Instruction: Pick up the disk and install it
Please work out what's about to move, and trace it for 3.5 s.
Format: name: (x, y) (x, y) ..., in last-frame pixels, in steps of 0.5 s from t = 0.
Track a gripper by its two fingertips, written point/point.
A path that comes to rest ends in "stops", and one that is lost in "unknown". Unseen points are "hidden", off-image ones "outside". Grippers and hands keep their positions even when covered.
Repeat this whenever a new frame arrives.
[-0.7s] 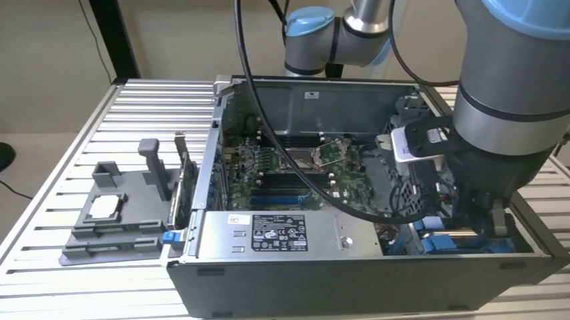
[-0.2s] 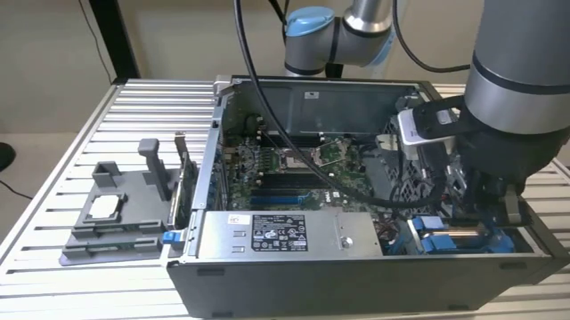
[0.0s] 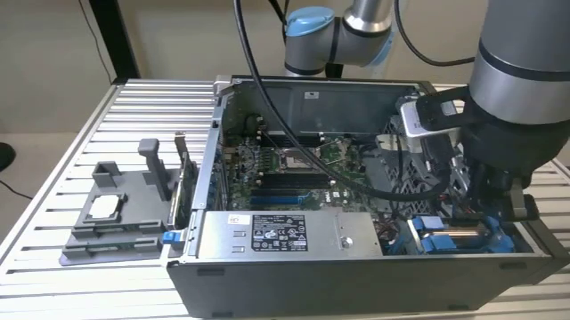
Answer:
gripper: (471, 164)/(495, 227) (483, 195)/(483, 195) (477, 197)/(477, 197) (464, 202)/(464, 202) (452, 205)/(452, 205) (439, 207)/(439, 207) (427, 208)/(427, 208) (418, 209)/(418, 209)

